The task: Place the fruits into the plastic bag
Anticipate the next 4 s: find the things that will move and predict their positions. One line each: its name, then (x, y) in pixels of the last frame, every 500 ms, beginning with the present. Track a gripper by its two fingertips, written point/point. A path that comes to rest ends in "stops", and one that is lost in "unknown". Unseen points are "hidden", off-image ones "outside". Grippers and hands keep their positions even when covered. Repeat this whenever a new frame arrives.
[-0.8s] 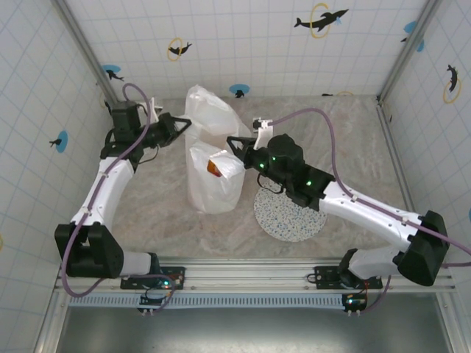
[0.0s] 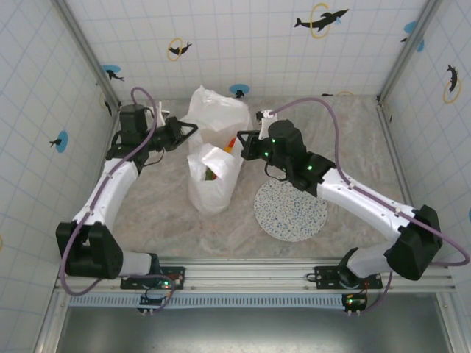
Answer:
orange fruit: (233, 144) (238, 148) (240, 148) stops
green and orange mango: (210, 171) (220, 171) stops
robot's left gripper: (197, 127)/(197, 127) (202, 132)/(202, 132) (194, 134)/(198, 130) (157, 145)/(174, 136) (134, 191)/(155, 178) (137, 191)/(162, 185) (139, 187)/(164, 182) stops
robot's right gripper: (239, 134)/(239, 134) (244, 133)/(244, 133) (248, 132)/(254, 133) (270, 127)/(291, 127) (321, 167)/(348, 172) (332, 187)/(358, 192) (330, 180)/(356, 184) stops

